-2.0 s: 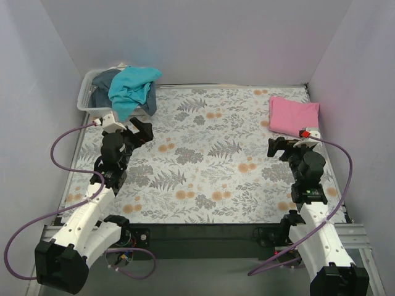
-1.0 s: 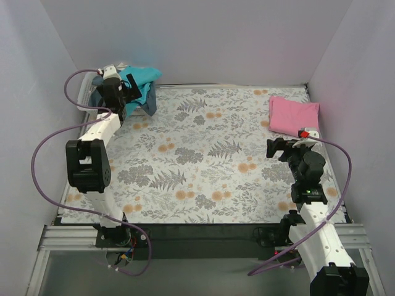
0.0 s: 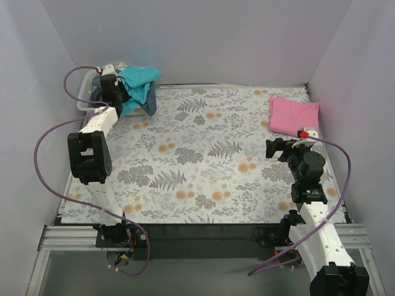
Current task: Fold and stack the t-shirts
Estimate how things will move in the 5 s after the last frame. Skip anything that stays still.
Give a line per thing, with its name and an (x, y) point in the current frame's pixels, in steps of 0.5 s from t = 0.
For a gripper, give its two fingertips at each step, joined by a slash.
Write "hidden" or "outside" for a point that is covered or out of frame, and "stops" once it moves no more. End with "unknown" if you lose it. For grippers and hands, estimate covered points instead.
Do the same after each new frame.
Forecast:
teal t-shirt: (132, 87) (159, 71) (173, 114) (187, 157) (187, 157) (187, 156) (185, 156) (186, 155) (193, 154) (201, 153) (203, 154)
robot's left gripper: (125, 93)/(127, 92) (166, 40)/(168, 41) (185, 100)/(186, 101) (194, 163)/(208, 169) (149, 142)/(169, 137) (145, 154)/(161, 147) (158, 146)/(160, 145) (154, 133)/(155, 132) (148, 129)/(150, 129) (142, 126)/(144, 125) (144, 130)/(146, 129)
robot's right gripper: (267, 139)/(291, 139) (267, 140)/(290, 140) (266, 140)/(290, 139) (239, 144)/(260, 138) (204, 152)/(220, 140) (195, 154)/(211, 141) (196, 154)/(211, 141) (190, 167)/(204, 152) (198, 165)/(200, 163) (225, 141)/(242, 136) (218, 149)/(237, 141)

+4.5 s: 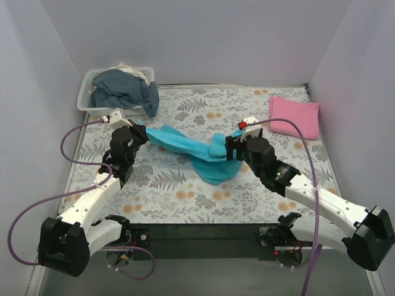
teal t-shirt: (201, 153) (203, 154) (205, 155) (205, 155) (205, 155) (205, 153) (204, 148) (204, 148) (204, 148) (205, 148) (209, 146)
robot's right gripper: (226, 144)/(244, 138) (217, 149)/(236, 141) (219, 141)/(231, 136) (216, 142)/(225, 138) (218, 144)/(224, 141) (227, 133)/(228, 133) (231, 138)/(236, 136) (221, 140)/(229, 136) (221, 139)/(226, 137) (230, 133)/(231, 132) (250, 125)/(252, 125)

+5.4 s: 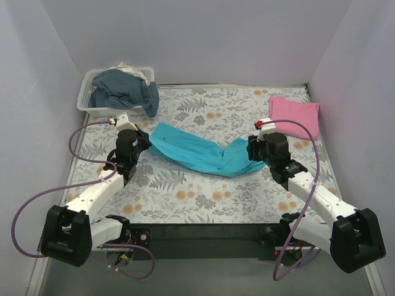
teal t-shirt: (205, 153) (205, 153) (205, 153) (205, 153) (205, 153) (204, 151) (214, 140) (220, 132) (216, 141) (218, 108) (214, 93)
robot's left gripper: (146, 134)/(147, 133) (147, 133)/(149, 133) (148, 133)/(150, 133) (148, 134)/(150, 133) (148, 134)/(150, 133) (148, 132)/(150, 132) (146, 116)/(148, 115) (134, 80)/(136, 80) (144, 77)/(145, 77) (159, 62)/(161, 61) (154, 60)/(156, 60)
robot's right gripper: (247, 147)/(255, 145) (243, 149)/(253, 146) (238, 148)/(249, 145) (220, 153)/(231, 149) (227, 152)/(229, 152) (237, 141)/(239, 141) (257, 125)/(259, 124) (298, 83)/(301, 82) (289, 78)/(293, 78) (267, 56)/(269, 55) (280, 54)/(282, 53)

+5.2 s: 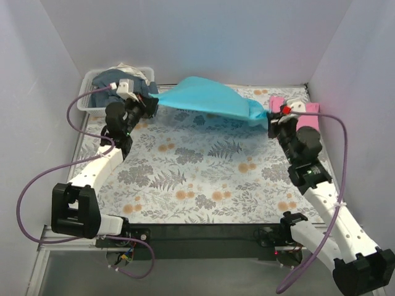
teal t-shirt: (209, 100) (207, 141) (207, 141) (207, 141) (207, 140) (207, 140) (205, 142) (205, 143) (202, 145) stops
robot's left gripper: (156, 98)/(158, 98) (144, 124)/(160, 122) (174, 137)/(191, 136) (188, 142)/(205, 142) (183, 142)/(201, 141) (176, 141)/(194, 139) (169, 142)/(187, 138) (167, 141)/(185, 138) (164, 145)/(182, 140) (166, 148)/(184, 144) (173, 135)/(191, 131)
robot's right gripper: (267, 111)/(269, 111) (242, 147)/(256, 143) (238, 153)/(249, 150) (232, 161)/(239, 159) (234, 165)/(238, 164) (239, 163)/(241, 162) (252, 165)/(254, 165) (256, 183)/(258, 183) (256, 182)/(262, 181) (245, 157)/(255, 155) (234, 155)/(241, 152)

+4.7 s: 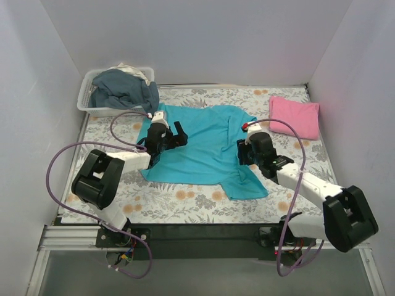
robot's left gripper: (169, 140)/(187, 136) (174, 136)/(192, 133) (173, 138)/(191, 134) (172, 142)/(189, 138) (173, 134)/(191, 130) (169, 122)/(185, 116) (168, 124)/(183, 118) (163, 130)/(178, 124) (160, 135)/(176, 129) (159, 138)/(175, 131) (159, 138)/(175, 131)
robot's right gripper: (238, 155)/(247, 152) (234, 157)/(240, 154) (249, 147)/(251, 147) (269, 161)/(280, 163) (257, 149)/(267, 149) (240, 119)/(248, 118) (241, 124)/(247, 124) (252, 123)/(258, 124) (248, 135)/(253, 135) (235, 100)/(239, 100) (215, 113)/(218, 113)

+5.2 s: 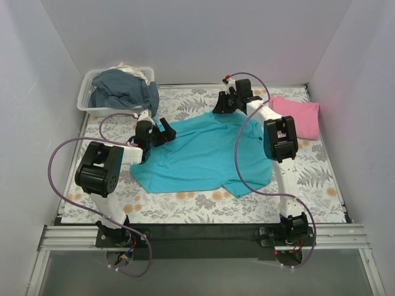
robot's left gripper: (159, 139)/(175, 132) (158, 139)/(175, 133) (159, 138)/(176, 131) (164, 128)/(180, 122) (164, 116)/(182, 113) (146, 148)/(167, 141) (137, 171)/(153, 164) (139, 177)/(151, 172) (143, 175)/(151, 172) (144, 176)/(150, 174) (147, 174)/(150, 173)
robot's right gripper: (213, 112)/(216, 112) (218, 110)/(222, 110) (237, 105)/(240, 105) (237, 100)/(241, 101) (235, 93)/(242, 93) (235, 133)/(243, 130) (243, 156)/(252, 153) (243, 163)/(252, 160) stops

